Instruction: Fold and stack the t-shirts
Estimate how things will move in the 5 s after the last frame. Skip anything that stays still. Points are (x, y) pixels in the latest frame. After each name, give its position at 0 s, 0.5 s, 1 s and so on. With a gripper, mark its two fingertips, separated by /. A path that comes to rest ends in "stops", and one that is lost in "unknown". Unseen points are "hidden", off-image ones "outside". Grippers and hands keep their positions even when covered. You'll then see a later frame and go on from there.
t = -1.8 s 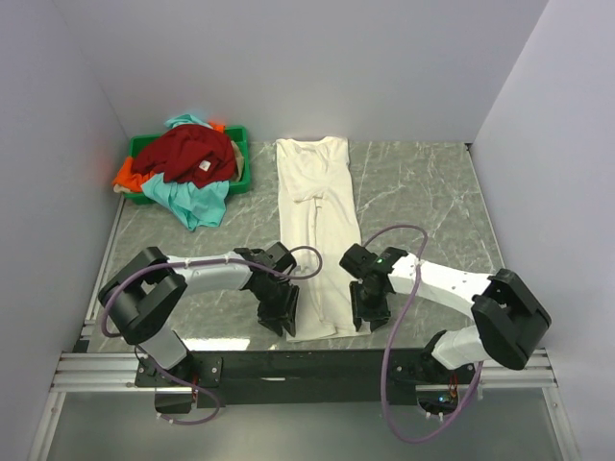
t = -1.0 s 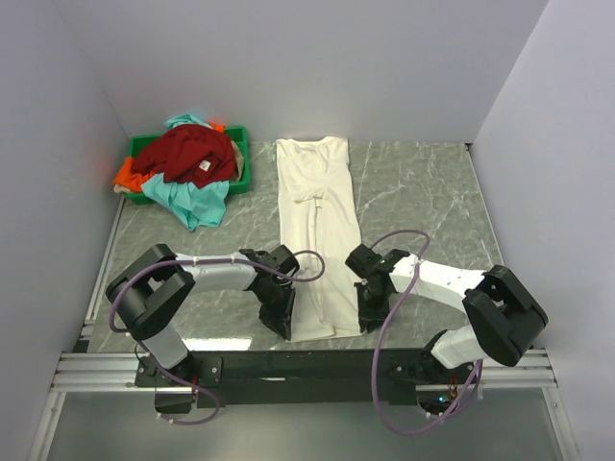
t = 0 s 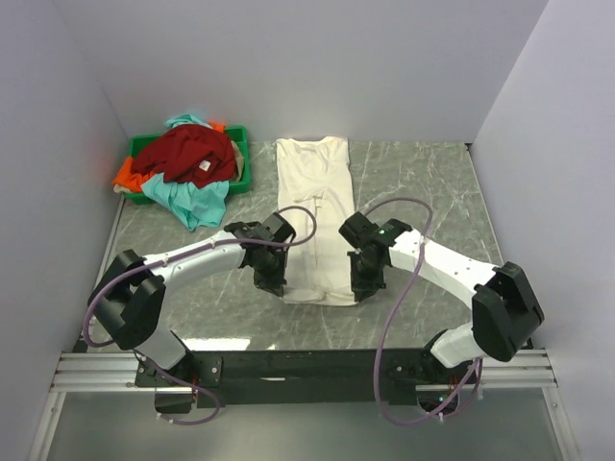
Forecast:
cream white t-shirt: (316, 224) (316, 213) (315, 201) (315, 199) stops
robot's left gripper: (281, 294)/(281, 294) (279, 255)/(279, 255) (278, 212)/(278, 212) (279, 200)/(279, 200) (265, 199)/(287, 192) (263, 215)/(284, 209) (262, 242)/(283, 236) (262, 248)/(281, 243) (269, 251)/(281, 247) (280, 251)/(280, 251) (276, 245)/(276, 245)
robot's right gripper: (358, 299)/(358, 299) (352, 264)/(352, 264) (344, 224)/(344, 224) (343, 209)/(343, 209) (339, 199)/(352, 203) (350, 220)/(362, 223) (351, 248)/(360, 251) (350, 253)/(354, 254) (351, 254)/(352, 254) (351, 254)/(351, 254) (355, 245)/(355, 245)

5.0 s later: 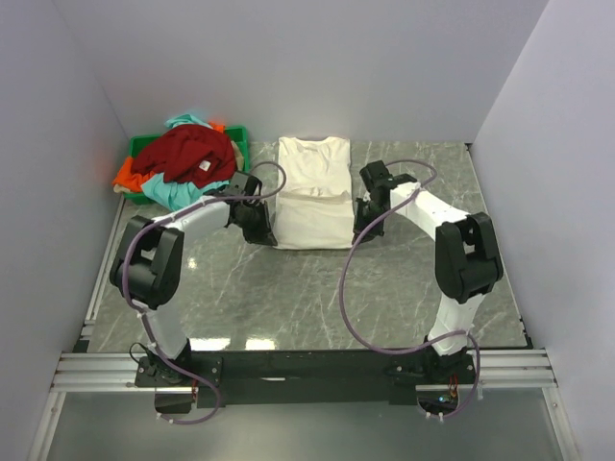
cream white t-shirt: (314, 195) (311, 210) (308, 223) (308, 228) (310, 225) (309, 221) (308, 217) (308, 213) stops
robot's left gripper: (275, 244)/(275, 244) (270, 240)/(270, 240) (256, 267)/(256, 267) (260, 247)/(260, 247) (272, 208)/(272, 208) (272, 192)/(272, 192) (271, 189)/(271, 189) (252, 188)/(271, 176) (254, 207)/(271, 197) (260, 208)/(271, 203) (265, 212)/(269, 210)
robot's right gripper: (355, 243)/(355, 243) (357, 244)/(357, 244) (353, 272)/(353, 272) (357, 252)/(357, 252) (357, 213)/(357, 213) (351, 185)/(351, 185) (348, 186)/(348, 186) (329, 161)/(352, 169) (335, 182)/(356, 189) (338, 195)/(357, 203) (336, 200)/(354, 208)

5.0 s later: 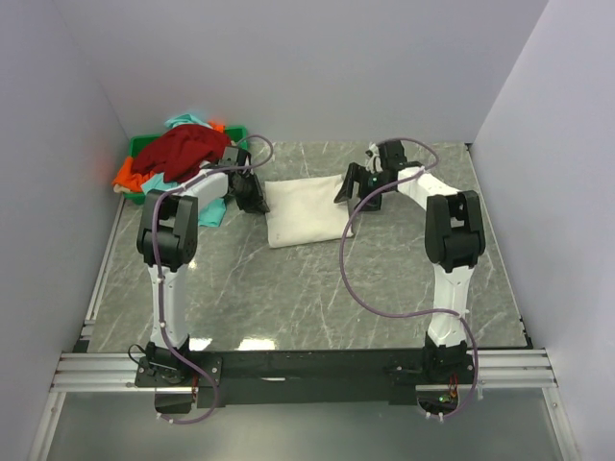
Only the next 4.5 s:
cream white t-shirt: (307, 211) (307, 211) (307, 211) (329, 205) (387, 193) (431, 190) (443, 191) stops
robot's left gripper: (266, 212)/(269, 211) (268, 212)/(268, 212) (268, 212)/(268, 212) (263, 214)/(275, 208) (261, 207)/(273, 201) (260, 210)/(272, 205) (255, 204)/(272, 197) (242, 189)/(261, 182) (231, 206)/(256, 199) (226, 217)/(251, 210)
robot's right gripper: (336, 202)/(354, 209) (333, 205)/(349, 213) (329, 210)/(335, 213) (343, 209)/(344, 209) (426, 192)/(427, 193) (463, 183)/(467, 182) (458, 173)/(484, 172) (392, 163)/(421, 164) (345, 217)/(371, 222) (338, 227)/(363, 231)

